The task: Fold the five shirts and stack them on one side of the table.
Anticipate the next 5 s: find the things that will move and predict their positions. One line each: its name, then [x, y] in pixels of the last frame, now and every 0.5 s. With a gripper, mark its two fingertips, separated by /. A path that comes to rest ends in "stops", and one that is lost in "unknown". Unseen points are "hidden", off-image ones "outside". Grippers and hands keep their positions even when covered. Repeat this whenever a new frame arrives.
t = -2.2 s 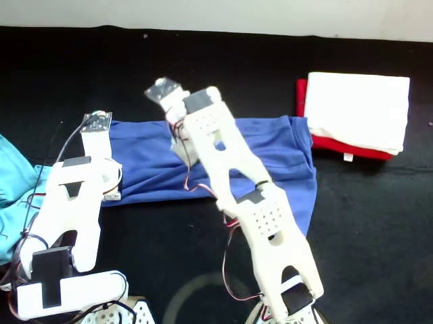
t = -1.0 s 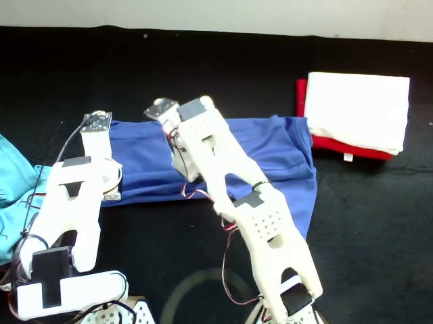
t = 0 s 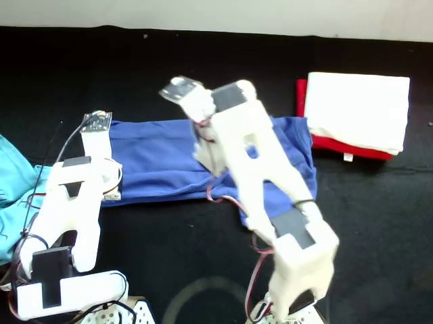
blue shirt: [212, 166] [212, 166] [212, 166] [210, 164] [204, 158] [201, 156] stops
right gripper: [218, 169]/[225, 164] [236, 193]/[243, 188] [254, 217]/[261, 212] [271, 203]/[277, 198] [277, 161]/[283, 156] [269, 140]/[276, 136] [266, 129]/[276, 125] [265, 127]/[278, 122] [281, 140]/[289, 137] [261, 123]/[269, 121] [235, 137]/[243, 135]

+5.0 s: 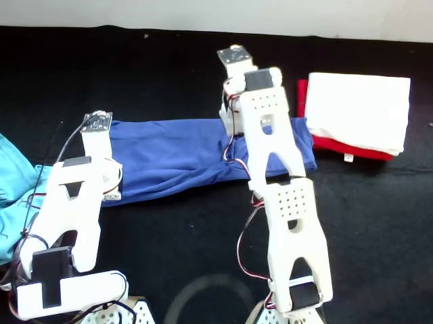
blue shirt: [201, 156] [201, 157] [201, 157] [201, 158] [200, 159] [200, 159] [198, 159] [185, 159] [174, 159] [194, 158] [216, 158]
left gripper: [105, 185]/[112, 185] [105, 185]/[112, 185] [105, 185]/[112, 185] [101, 181]/[110, 180] [98, 176]/[108, 176] [83, 167]/[110, 165] [86, 168]/[108, 166] [82, 158]/[90, 158] [90, 145]/[97, 145] [165, 143]/[171, 145] [229, 148]/[236, 151]
right gripper: [235, 137]/[243, 135] [239, 151]/[248, 148] [221, 161]/[229, 158] [237, 156]/[247, 153] [253, 150]/[265, 147] [271, 167]/[291, 164] [299, 187]/[321, 186] [324, 215]/[344, 218] [340, 238]/[353, 242] [345, 260]/[353, 265] [346, 261]/[354, 265]

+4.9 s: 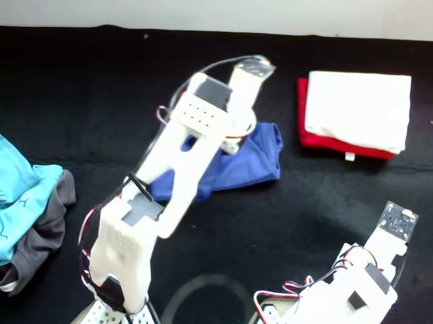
blue shirt: [214, 158] [225, 157] [226, 159] [227, 161] stops
left gripper: [223, 147]/[229, 150] [256, 153]/[262, 156] [248, 149]/[255, 152] [243, 144]/[250, 147] [247, 135]/[254, 138] [252, 133]/[259, 137] [259, 143]/[265, 146] [262, 137]/[269, 141] [256, 129]/[263, 132] [250, 136]/[257, 139] [218, 131]/[225, 134]

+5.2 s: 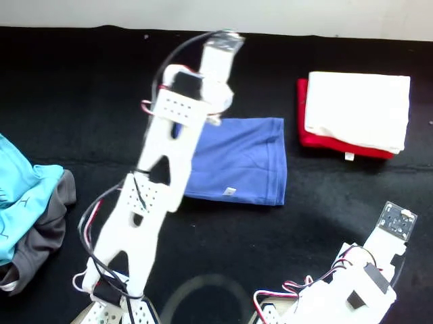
left gripper: [206, 130]/[212, 132] [181, 133]/[188, 134] [171, 113]/[178, 114] [132, 134]/[140, 134] [106, 195]/[114, 195] [104, 210]/[112, 210] [105, 213]/[113, 213] stops
right gripper: [346, 261]/[354, 265] [346, 261]/[354, 265] [346, 261]/[354, 265] [351, 245]/[361, 250] [297, 207]/[322, 206] [269, 189]/[296, 185] [252, 176]/[277, 170] [259, 191]/[283, 185] [261, 192]/[283, 186] [253, 192]/[276, 184] [260, 190]/[282, 184]

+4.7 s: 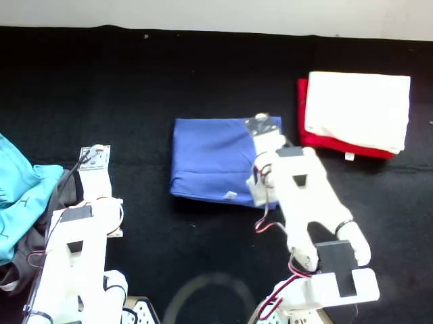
blue shirt: [229, 162] [228, 161] [229, 162] [228, 161] [231, 160] [231, 160] [230, 161] [230, 160] [239, 156] [284, 134] [334, 102]
right gripper: [256, 198]/[279, 191] [262, 184]/[284, 179] [259, 196]/[281, 190] [258, 185]/[280, 179] [274, 184]/[293, 178] [271, 165]/[293, 162] [253, 155]/[279, 154] [259, 159]/[274, 158] [274, 156]/[282, 156] [316, 128]/[323, 129] [354, 101]/[362, 102]

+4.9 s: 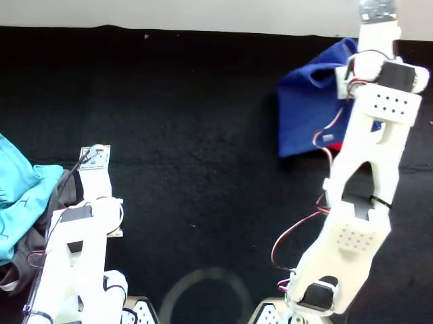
blue shirt: [330, 101] [348, 106] [356, 110] [361, 113] stops
right gripper: [348, 99]/[356, 100] [380, 109]/[388, 110] [384, 120]/[393, 121] [388, 127]/[397, 128] [387, 119]/[398, 123] [385, 112]/[399, 117] [385, 109]/[403, 119] [360, 116]/[371, 122] [366, 115]/[377, 120] [372, 113]/[384, 118] [378, 111]/[390, 117]

